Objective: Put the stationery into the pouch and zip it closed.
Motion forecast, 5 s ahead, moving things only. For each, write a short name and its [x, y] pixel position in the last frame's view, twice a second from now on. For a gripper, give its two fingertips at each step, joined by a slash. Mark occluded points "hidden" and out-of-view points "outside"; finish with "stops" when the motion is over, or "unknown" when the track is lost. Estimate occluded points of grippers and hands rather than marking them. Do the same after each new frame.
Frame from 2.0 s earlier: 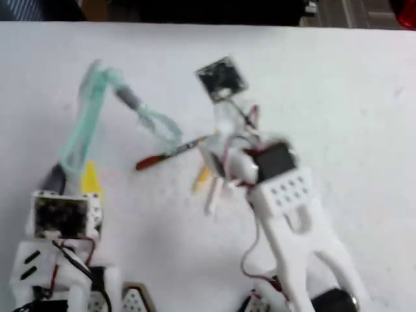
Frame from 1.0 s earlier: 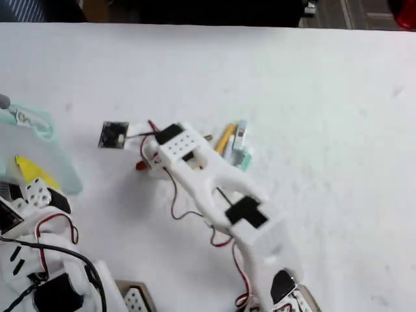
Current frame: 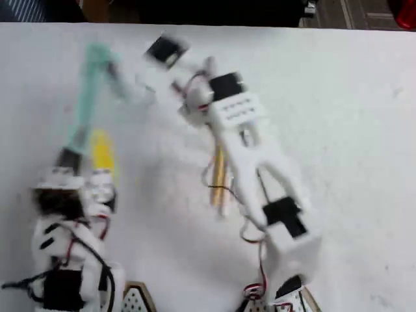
teal mesh zipper pouch: [103, 117] [164, 131] [171, 134] [167, 135] stops
pen with red cap: [197, 107] [228, 76] [214, 84] [196, 83] [184, 85] [174, 89] [170, 90] [166, 85] [171, 79] [159, 103] hidden
left gripper: [81, 129]/[99, 129] [141, 144]/[158, 145] [148, 147]/[164, 149] [143, 145]/[160, 146] [142, 146]/[159, 147] [142, 146]/[159, 148] [142, 146]/[160, 148] [142, 147]/[165, 151] stops
right gripper: [187, 104]/[193, 97] [218, 69]/[230, 65] [202, 77]/[218, 73] [184, 76]/[200, 72] [173, 82]/[190, 79] [164, 89]/[184, 86] [158, 90]/[179, 88] [156, 83]/[175, 82] [161, 74]/[178, 73] [147, 92]/[167, 84] [144, 99]/[177, 76]

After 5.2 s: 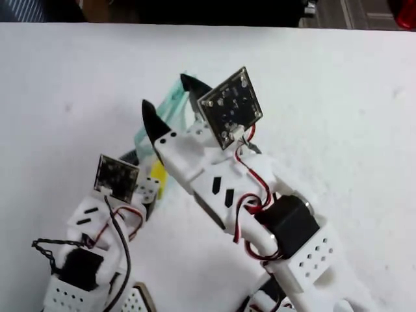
teal mesh zipper pouch: [164, 136] [164, 136] [163, 136] [160, 136] [154, 134] [153, 134] [153, 134] [153, 134] [154, 134] [159, 135] [163, 135]
yellow pen: hidden hidden hidden [215, 166] [215, 166] [215, 166] [216, 167] [221, 168] [229, 158] [232, 129] [235, 101]
left gripper: [142, 147]/[165, 150] [142, 147]/[165, 150] [139, 146]/[163, 149] [134, 145]/[160, 147] [127, 144]/[154, 145] [126, 144]/[153, 144] [126, 144]/[153, 144] [126, 144]/[153, 144] [128, 145]/[156, 146] [134, 148]/[163, 150] [139, 150]/[170, 155]
right gripper: [144, 99]/[181, 74] [148, 97]/[185, 72] [213, 105]/[237, 95] [245, 118]/[261, 116] [226, 137]/[243, 134] [210, 146]/[225, 141] [211, 146]/[222, 143] [215, 145]/[225, 143] [223, 133]/[234, 131] [227, 109]/[241, 107] [232, 85]/[249, 83]

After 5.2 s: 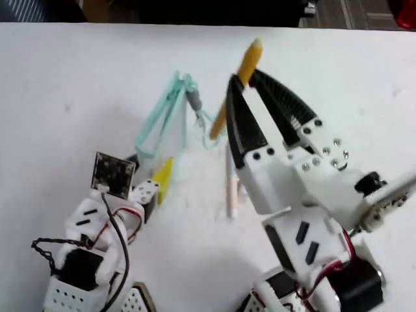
teal mesh zipper pouch: [164, 135] [164, 135] [164, 135] [164, 135] [164, 135] [164, 135] [159, 135] [154, 134] stops
yellow pen: [236, 89] [208, 63] [169, 72] [157, 85] hidden hidden hidden hidden hidden hidden hidden
left gripper: [142, 151]/[173, 157] [142, 151]/[174, 157] [142, 151]/[174, 157] [142, 151]/[174, 157] [142, 151]/[174, 156] [142, 151]/[173, 156] [135, 151]/[165, 154] [128, 150]/[156, 152] stops
right gripper: [233, 75]/[252, 73] [203, 45]/[220, 43] [162, 55]/[178, 51] [148, 70]/[162, 67] [180, 70]/[204, 65] [225, 66]/[261, 58] [224, 106]/[252, 99] [223, 145]/[244, 141] [225, 152]/[241, 148] [228, 150]/[241, 148] [232, 147]/[243, 145]

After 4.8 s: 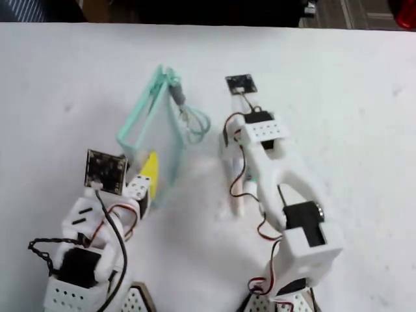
teal mesh zipper pouch: [153, 134] [153, 134] [153, 134] [155, 134] [160, 134] stops
pastel pink and lilac pen: [237, 175] [241, 169] [245, 167] [242, 155] [227, 117] [207, 92] [198, 82] [183, 73] [172, 71] [174, 78] hidden
left gripper: [127, 150]/[155, 151] [127, 150]/[155, 151] [127, 150]/[156, 151] [129, 150]/[159, 152] [135, 150]/[167, 154] [138, 151]/[171, 155] stops
right gripper: [230, 150]/[240, 148] [235, 143]/[247, 141] [239, 140]/[251, 138] [237, 129]/[251, 127] [223, 99]/[240, 98] [204, 79]/[223, 79] [194, 70]/[216, 70] [178, 57]/[198, 57] [165, 53]/[183, 52] [168, 62]/[190, 57] [167, 66]/[205, 47]

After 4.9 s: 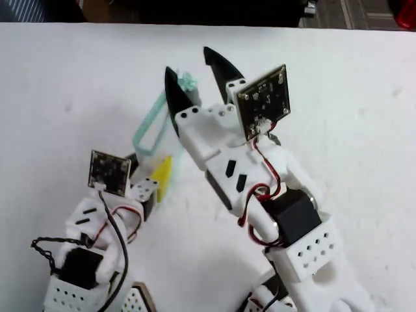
left gripper: [138, 151]/[172, 155] [138, 151]/[172, 155] [138, 151]/[172, 155] [138, 151]/[172, 155] [138, 151]/[172, 155] [138, 151]/[172, 155] [131, 151]/[167, 154] stops
right gripper: [167, 66]/[205, 47] [167, 66]/[205, 47] [167, 66]/[205, 47] [167, 66]/[205, 47] [174, 63]/[211, 45] [217, 57]/[254, 45] [239, 106]/[272, 101] [229, 123]/[255, 119] [231, 127]/[250, 124] [233, 129]/[246, 127] [233, 129]/[247, 127]

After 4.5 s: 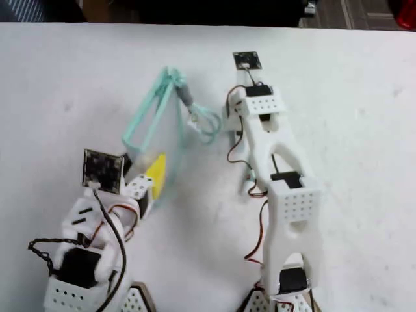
light blue and white eraser: [240, 136] [240, 136] [242, 132] [244, 126] hidden hidden [154, 68] [156, 70] [155, 75] [150, 80] [152, 81]
right gripper: [233, 129]/[246, 127] [233, 129]/[247, 127] [235, 124]/[249, 122] [240, 117]/[255, 115] [231, 109]/[246, 106] [194, 89]/[210, 86] [157, 70]/[174, 65] [144, 64]/[162, 59] [143, 69]/[160, 65] [138, 75]/[156, 71] [141, 76]/[158, 72]

